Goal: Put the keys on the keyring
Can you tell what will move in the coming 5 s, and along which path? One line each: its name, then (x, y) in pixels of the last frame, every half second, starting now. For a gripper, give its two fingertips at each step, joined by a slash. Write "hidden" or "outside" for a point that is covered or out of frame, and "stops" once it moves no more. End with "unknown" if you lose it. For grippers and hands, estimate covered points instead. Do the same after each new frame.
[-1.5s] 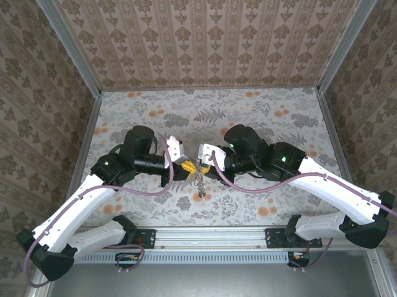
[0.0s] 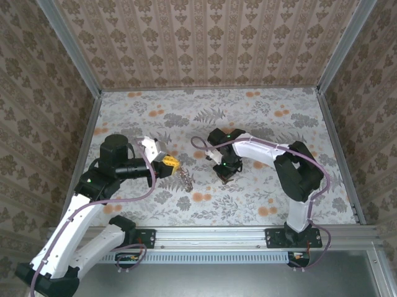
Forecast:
large metal keyring with small rings: (185, 178) (184, 175) (183, 173) (182, 175) (179, 173) (179, 172) (180, 172) (180, 172) (177, 172) (175, 172) (174, 172)
robot's left gripper: (179, 164)/(179, 164) (178, 163)/(178, 163) (177, 160)/(177, 160) (176, 158)/(176, 158) (174, 155)/(174, 155) (175, 156)/(175, 156) (175, 156)/(175, 156) (174, 155)/(174, 155) (173, 156)/(174, 156) (169, 156)/(169, 156) (168, 157)/(168, 157)
robot's right gripper: (224, 179)/(224, 178) (219, 174)/(220, 173) (218, 175)/(223, 172) (215, 175)/(220, 171) (216, 176)/(223, 170) (215, 173)/(220, 169) (216, 174)/(220, 171) (219, 175)/(219, 174) (215, 158)/(216, 158) (230, 185)/(230, 185) (229, 189)/(229, 188)

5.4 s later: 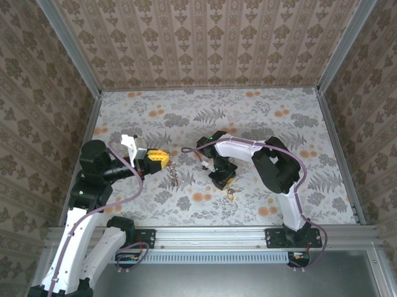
large metal keyring with small rings: (172, 172) (173, 172) (173, 172) (174, 172) (174, 172) (175, 171) (183, 178) (189, 182) (193, 184) stops
key with yellow tag: (231, 193) (232, 194) (232, 194) (232, 195) (233, 196) (234, 197) (219, 189) (209, 182) (206, 178) (203, 176) (201, 175)
robot's left gripper: (169, 156)/(169, 156) (169, 156)/(169, 156) (169, 156)/(169, 156) (168, 156)/(168, 156) (168, 155)/(168, 155) (168, 154)/(168, 154) (173, 157)/(173, 157) (188, 170)/(188, 170) (192, 171)/(192, 171) stops
robot's right gripper: (224, 188)/(229, 183) (225, 187)/(233, 180) (225, 191)/(232, 184) (225, 193)/(229, 187) (228, 193)/(231, 188) (229, 191)/(229, 190) (217, 180)/(217, 179) (210, 179)/(210, 178) (207, 176)/(207, 175) (202, 173)/(202, 173) (199, 171)/(199, 171)

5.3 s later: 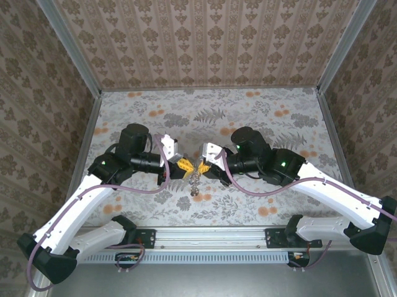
robot's right gripper: (199, 170)/(199, 169) (198, 169)/(199, 168) (197, 170)/(198, 169) (197, 171)/(197, 170) (198, 171)/(198, 170) (199, 174)/(200, 168) (210, 173)/(212, 165) (202, 169)/(203, 161) (199, 172)/(199, 164) (205, 165)/(206, 156) (200, 170)/(200, 161)

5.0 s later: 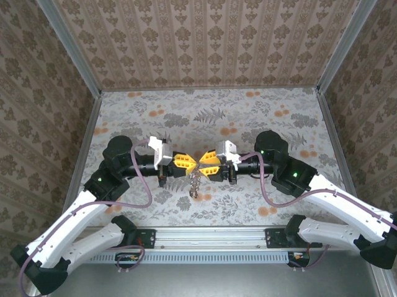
large metal keyring with small rings: (195, 182) (197, 176) (199, 170) (201, 164) (201, 173) (202, 174) (201, 177) (199, 179) (199, 179) (200, 177) (200, 176)
key with yellow tag: (197, 172) (198, 168) (200, 164) (202, 160) (200, 165) (200, 167) (199, 168) (198, 169) (198, 170) (199, 168) (201, 167)
robot's left gripper: (195, 164)/(195, 164) (197, 165)/(197, 165) (195, 157)/(196, 161) (193, 151)/(195, 157) (198, 154)/(199, 160) (200, 159)/(201, 163) (202, 163)/(202, 163) (200, 164)/(200, 164) (200, 163)/(200, 163) (197, 153)/(198, 158) (198, 155)/(199, 162)
robot's right gripper: (200, 170)/(200, 161) (198, 168)/(198, 163) (201, 159)/(201, 158) (205, 153)/(205, 153) (204, 161)/(204, 161) (203, 163)/(203, 163) (204, 164)/(204, 163) (202, 167)/(202, 162) (202, 164)/(202, 163) (204, 158)/(204, 157) (204, 160)/(204, 160)

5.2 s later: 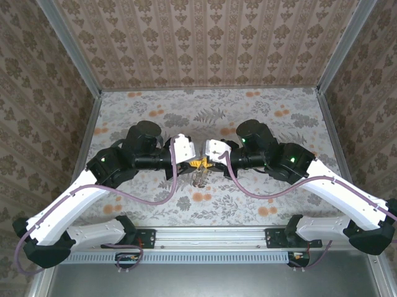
large metal keyring with small rings: (200, 175) (200, 177) (200, 179) (200, 181) (201, 178) (202, 175) (203, 177) (202, 183) (200, 184) (201, 182) (205, 181)
key with yellow tag: (202, 167) (202, 170) (203, 174) (204, 177) (203, 172) (202, 169) (204, 171) (201, 171) (199, 171) (200, 170) (202, 168)
robot's left gripper: (199, 157)/(200, 163) (201, 164)/(201, 164) (198, 164)/(198, 164) (200, 166)/(200, 166) (202, 166)/(202, 166) (198, 159)/(199, 168) (200, 164)/(200, 164) (201, 167)/(201, 167) (201, 166)/(201, 166) (201, 165)/(201, 166) (200, 153)/(201, 162)

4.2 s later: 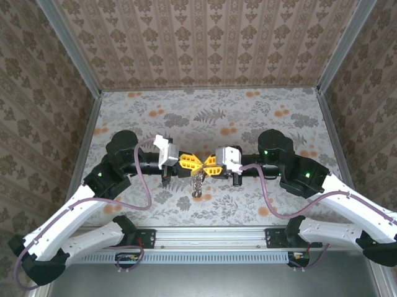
large metal keyring with small rings: (198, 183) (202, 181) (204, 179) (203, 177) (202, 180) (201, 181) (204, 181) (205, 181) (206, 181) (203, 178) (200, 178)
key with yellow tag: (200, 171) (201, 169) (203, 169) (204, 171) (203, 171) (202, 172) (208, 176) (206, 174) (205, 171) (203, 170) (198, 167)
robot's left gripper: (201, 166)/(201, 166) (202, 164)/(202, 165) (201, 155)/(203, 163) (201, 163)/(201, 163) (201, 166)/(201, 166) (203, 165)/(203, 165) (204, 166)/(204, 166) (200, 157)/(201, 166) (202, 159)/(203, 166) (202, 167)/(202, 167) (199, 162)/(199, 162)

